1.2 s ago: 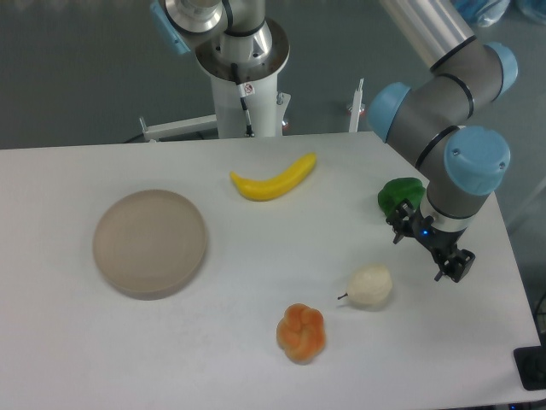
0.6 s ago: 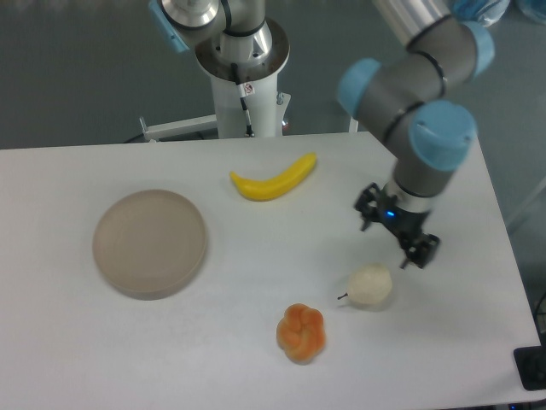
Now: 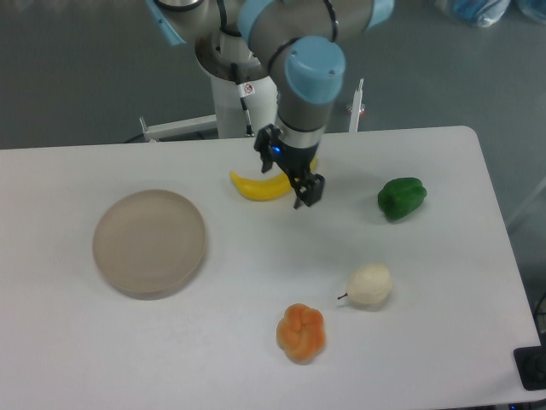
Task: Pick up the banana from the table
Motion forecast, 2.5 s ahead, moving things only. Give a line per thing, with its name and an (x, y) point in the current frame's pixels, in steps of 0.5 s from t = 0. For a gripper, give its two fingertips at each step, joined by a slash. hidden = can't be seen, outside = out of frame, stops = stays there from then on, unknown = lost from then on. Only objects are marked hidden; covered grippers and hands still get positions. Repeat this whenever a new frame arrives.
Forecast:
yellow banana: (275, 181) (275, 181) (275, 181) (276, 190) (276, 200) (277, 209)
gripper: (297, 207)/(267, 174) (281, 193)/(252, 164) (277, 203)/(252, 174) (274, 205)/(253, 180) (269, 199)/(269, 199) (291, 211)/(291, 211)

